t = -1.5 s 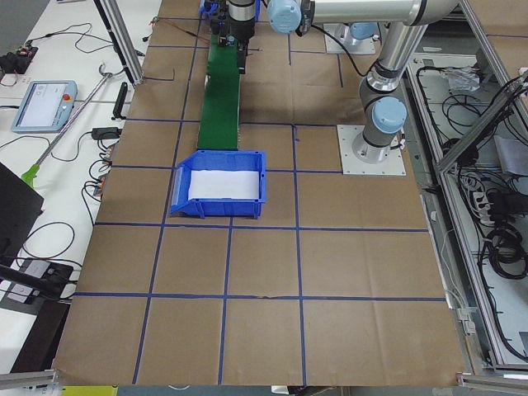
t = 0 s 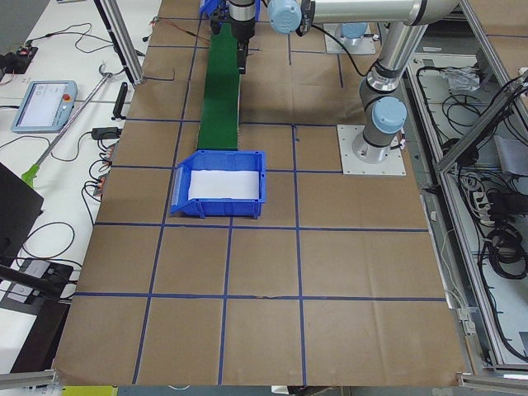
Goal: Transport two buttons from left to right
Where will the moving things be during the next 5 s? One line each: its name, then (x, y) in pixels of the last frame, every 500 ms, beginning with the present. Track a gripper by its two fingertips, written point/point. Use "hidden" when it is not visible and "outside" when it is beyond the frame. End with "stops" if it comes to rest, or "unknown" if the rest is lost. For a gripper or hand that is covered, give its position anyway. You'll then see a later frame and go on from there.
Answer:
robot's right gripper: outside outside outside outside (225, 2)/outside (222, 4)/outside outside outside outside outside outside

